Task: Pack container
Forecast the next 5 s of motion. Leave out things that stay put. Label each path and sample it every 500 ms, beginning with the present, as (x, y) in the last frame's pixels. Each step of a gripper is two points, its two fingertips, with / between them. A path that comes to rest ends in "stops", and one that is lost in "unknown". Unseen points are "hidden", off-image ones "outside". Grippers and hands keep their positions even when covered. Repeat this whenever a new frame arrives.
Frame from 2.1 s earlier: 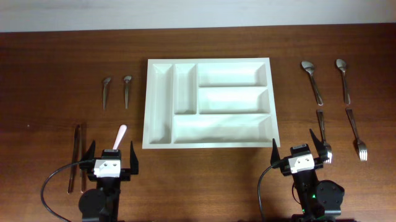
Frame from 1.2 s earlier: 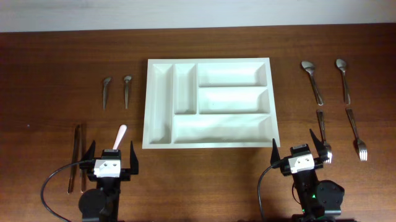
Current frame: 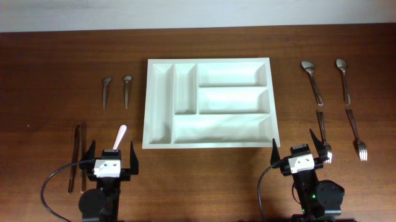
robot's right gripper: (275, 139)/(309, 131) (275, 139)/(309, 131) (283, 131)/(319, 126) (285, 92)/(319, 90) (306, 51)/(338, 54) (313, 56)/(342, 59) (303, 76)/(329, 75) (301, 88)/(325, 86) (302, 87)/(326, 83) (300, 89)/(324, 86) (299, 87)/(322, 85)

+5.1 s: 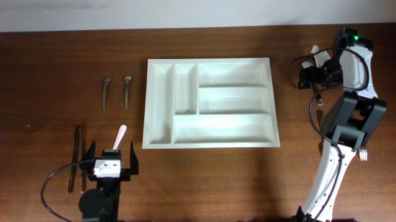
large metal spoon: (312, 81) (312, 81) (312, 81) (312, 81) (312, 82) (311, 83) (309, 79) (306, 52) (280, 51) (260, 51) (243, 59)
robot's right gripper: (300, 88)/(322, 85) (303, 91)/(326, 88) (304, 92)/(327, 88) (307, 89)/(324, 86) (308, 85)/(315, 84) (311, 84)/(311, 84) (309, 85)/(309, 85) (306, 55)/(306, 55) (276, 53)/(277, 53) (256, 53)/(256, 53) (239, 59)/(239, 60)

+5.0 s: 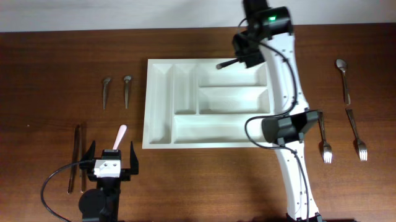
large metal spoon: (243, 59) (237, 67) (232, 75) (229, 82) stops
robot's right gripper: (239, 59)/(239, 60) (235, 71)/(235, 71) (233, 70)/(234, 76) (228, 31)/(243, 50) (328, 30)/(360, 38) (338, 66)/(367, 63) (343, 84)/(370, 83) (337, 90)/(364, 88) (334, 89)/(360, 87) (331, 88)/(355, 87) (334, 88)/(353, 87)

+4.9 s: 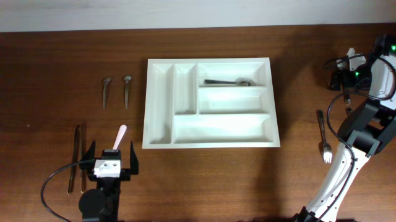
large metal spoon: (343, 80) (344, 80) (345, 75) (338, 64) (294, 97) (293, 101) stops
robot's right gripper: (331, 88)/(355, 87) (344, 86)/(345, 86) (347, 83)/(347, 83) (337, 49)/(337, 49) (311, 43)/(313, 44) (297, 61)/(315, 74) (286, 78)/(309, 90) (281, 92)/(306, 104) (280, 94)/(305, 105) (280, 95)/(304, 105) (280, 91)/(304, 101)

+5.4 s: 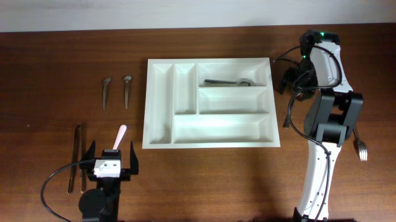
large metal spoon: (293, 102) (292, 102) (291, 102) (277, 89) (260, 74) (242, 59) (237, 58) (235, 61) (235, 65) (235, 72) (237, 75)
robot's right gripper: (284, 94)/(299, 99) (290, 98)/(294, 100) (292, 99)/(292, 99) (300, 83)/(300, 84) (302, 55)/(302, 55) (251, 50)/(251, 50) (242, 53)/(242, 53) (240, 59)/(240, 60) (239, 66)/(239, 66) (240, 68)/(240, 69) (240, 61)/(242, 68)

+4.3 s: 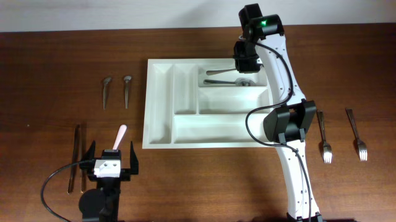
robot's right gripper: (239, 68)/(239, 69) (240, 67)/(240, 69) (249, 46)/(263, 68) (308, 45)/(335, 60) (306, 75)/(340, 80) (315, 129)/(348, 127) (313, 134)/(341, 130) (307, 140)/(333, 136) (309, 133)/(335, 130) (312, 136)/(339, 135) (317, 136)/(335, 136)

